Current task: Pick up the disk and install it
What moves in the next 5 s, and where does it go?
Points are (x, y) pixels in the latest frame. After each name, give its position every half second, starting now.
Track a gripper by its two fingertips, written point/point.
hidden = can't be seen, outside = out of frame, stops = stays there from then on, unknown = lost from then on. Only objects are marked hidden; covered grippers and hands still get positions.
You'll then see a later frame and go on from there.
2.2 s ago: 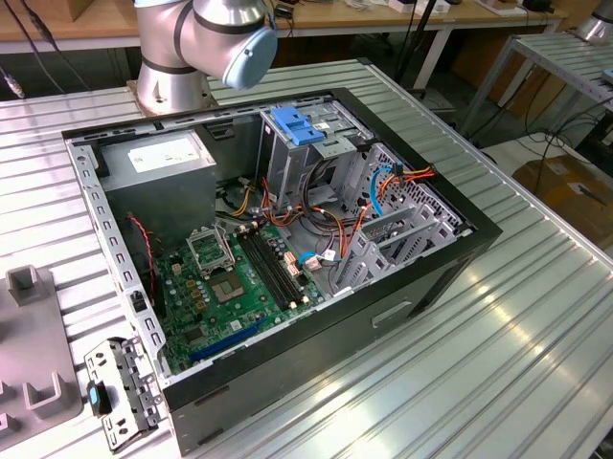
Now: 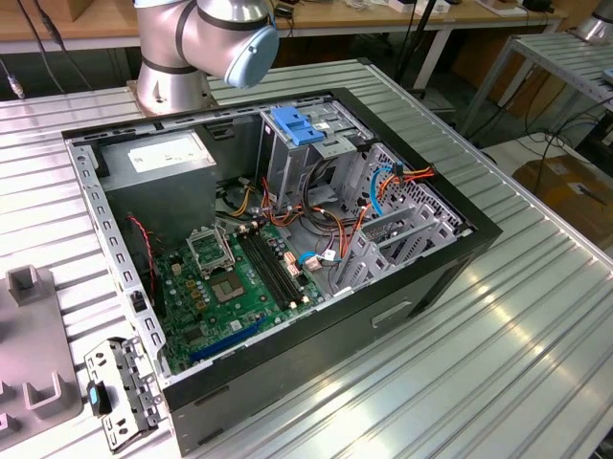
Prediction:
hard disk in blue caddy: hidden hidden hidden hidden (0, 90) (0, 87) (0, 85) (0, 83) (2, 82) (7, 81) (15, 81)

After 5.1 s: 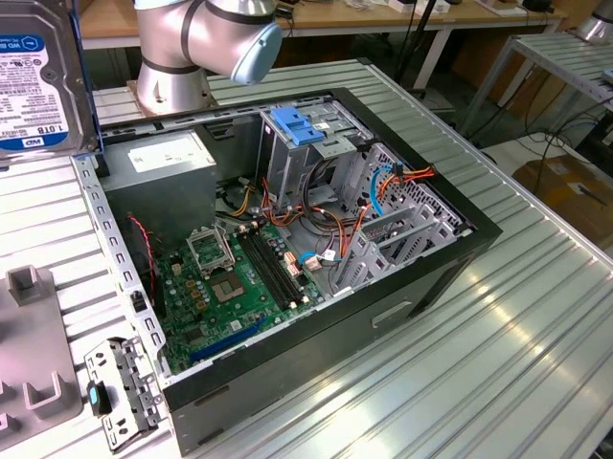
hard disk in blue caddy: (16, 81) (35, 80) (50, 79) (62, 79) (74, 77) (74, 77) (74, 77) (78, 77) (90, 77) (109, 75) (131, 74)
gripper: outside outside outside (5, 39)/(9, 57) (16, 38)/(21, 56) (17, 38)/(22, 56) (17, 38)/(22, 56) (18, 38)/(23, 56) (36, 38)/(41, 55) (54, 41)/(60, 58) (90, 40)/(97, 57)

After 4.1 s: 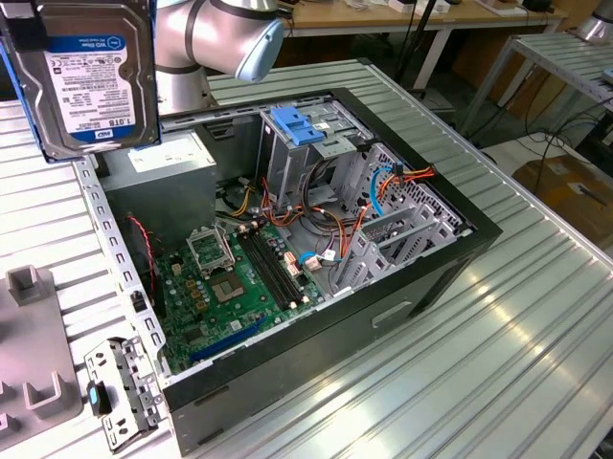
hard disk in blue caddy: (92, 77) (114, 75) (136, 74) (158, 72) (180, 71) (186, 73) (188, 75) (190, 78) (192, 80) (194, 83) (196, 85)
gripper: (39, 38)/(45, 55) (59, 41)/(65, 58) (96, 40)/(104, 57) (144, 39)/(154, 54) (149, 38)/(159, 54) (150, 39)/(160, 54) (151, 40)/(161, 55) (153, 43)/(163, 58) (156, 46)/(166, 62) (159, 50)/(169, 67) (160, 53)/(171, 70)

